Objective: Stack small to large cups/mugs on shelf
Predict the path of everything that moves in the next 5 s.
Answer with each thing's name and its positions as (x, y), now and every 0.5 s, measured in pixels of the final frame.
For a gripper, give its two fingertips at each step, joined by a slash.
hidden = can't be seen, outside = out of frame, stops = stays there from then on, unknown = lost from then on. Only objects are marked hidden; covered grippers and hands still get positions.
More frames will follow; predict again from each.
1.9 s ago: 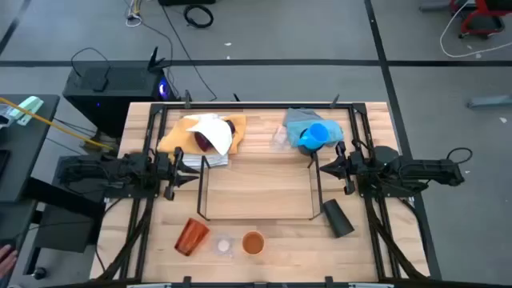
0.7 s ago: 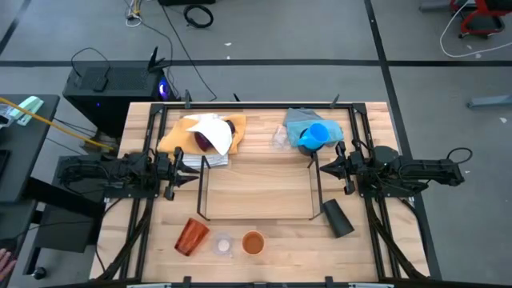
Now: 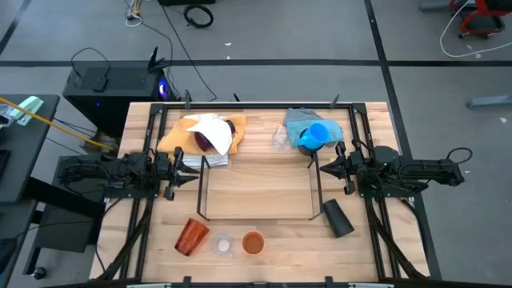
robot's right gripper: (320, 169)/(320, 168) (320, 169)/(320, 168) (320, 169)/(320, 168) (320, 169)/(320, 168) (320, 169)/(320, 168) (320, 169)/(320, 168) (320, 169)/(320, 168) (320, 169)/(320, 168) (320, 169)/(320, 168) (348, 133)/(348, 132) (316, 98)/(316, 97)

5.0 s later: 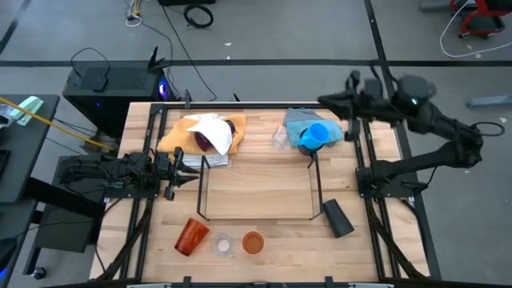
robot's left gripper: (200, 173)/(199, 178) (200, 173)/(199, 178) (200, 173)/(199, 178) (200, 173)/(199, 178) (200, 173)/(199, 178) (200, 171)/(200, 175) (197, 167)/(196, 171) (164, 135)/(164, 139) (185, 119)/(186, 123) (196, 114)/(196, 116) (198, 117)/(198, 119)
robot's right gripper: (316, 98)/(316, 97) (288, 67)/(288, 66) (246, 94)/(246, 93) (250, 80)/(250, 80) (258, 84)/(258, 83) (293, 85)/(293, 84) (310, 100)/(310, 99) (307, 104)/(308, 104) (308, 101)/(309, 101) (299, 113)/(300, 113) (291, 119)/(291, 118)

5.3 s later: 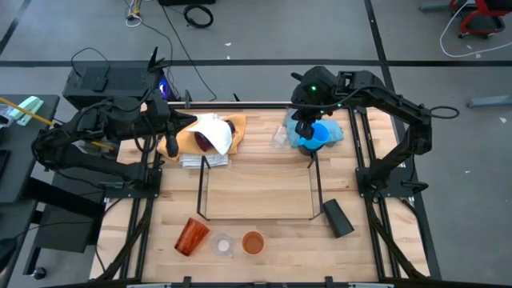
robot's right gripper: (291, 119)/(291, 119) (291, 119)/(291, 119) (291, 120)/(291, 119) (278, 156)/(278, 155) (261, 209)/(261, 208) (256, 243)/(254, 237) (250, 253)/(246, 242) (247, 238)/(244, 226) (248, 234)/(245, 223) (251, 235)/(247, 224) (252, 239)/(249, 228)

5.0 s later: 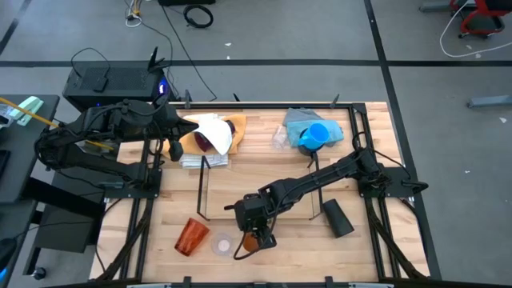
small orange cup: (253, 242) (254, 242) (257, 242) (263, 231) (276, 204) (288, 176) (294, 168) stops
robot's right gripper: (252, 239)/(249, 228) (252, 237)/(250, 231) (256, 241)/(256, 240) (259, 227)/(259, 226) (278, 179)/(278, 179) (293, 163)/(293, 163) (308, 164)/(308, 164) (308, 162)/(308, 162) (304, 160)/(304, 160) stops

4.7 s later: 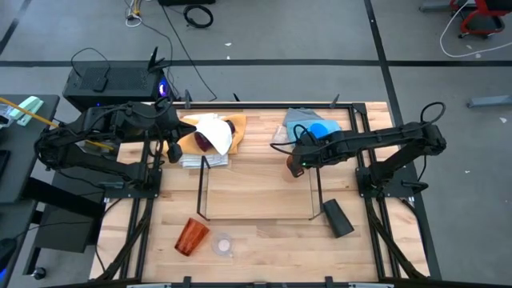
robot's left gripper: (197, 128)/(197, 129) (197, 128)/(197, 129) (197, 128)/(197, 129) (190, 131)/(192, 133) (193, 135)/(195, 137) (207, 134)/(209, 136) (211, 131)/(213, 133) (215, 133)/(216, 135) (209, 172)/(209, 174) (181, 229)/(180, 230) (176, 211)/(176, 215)
robot's right gripper: (302, 159)/(302, 159) (300, 161)/(302, 160) (291, 152)/(294, 150) (286, 160)/(289, 156) (288, 162)/(290, 158) (292, 170)/(294, 165) (306, 169)/(309, 164) (305, 155)/(307, 151) (313, 167)/(313, 162) (314, 170)/(314, 167) (298, 185)/(299, 181)

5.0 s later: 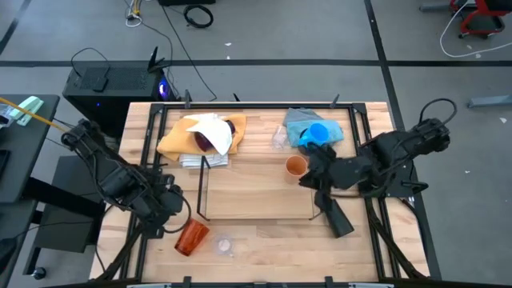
robot's left gripper: (176, 211)/(176, 215) (178, 223)/(177, 225) (180, 220)/(179, 223) (187, 215)/(185, 222) (189, 213)/(186, 220) (194, 214)/(189, 222) (194, 219)/(189, 225) (194, 219)/(190, 226) (192, 222)/(187, 228) (188, 225)/(184, 231) (188, 225)/(184, 231)
robot's right gripper: (298, 185)/(299, 181) (297, 198)/(298, 195) (294, 199)/(295, 196) (293, 199)/(294, 196) (292, 199)/(293, 195) (291, 197)/(292, 194) (291, 197)/(292, 194) (291, 197)/(292, 194) (289, 193)/(290, 190) stops

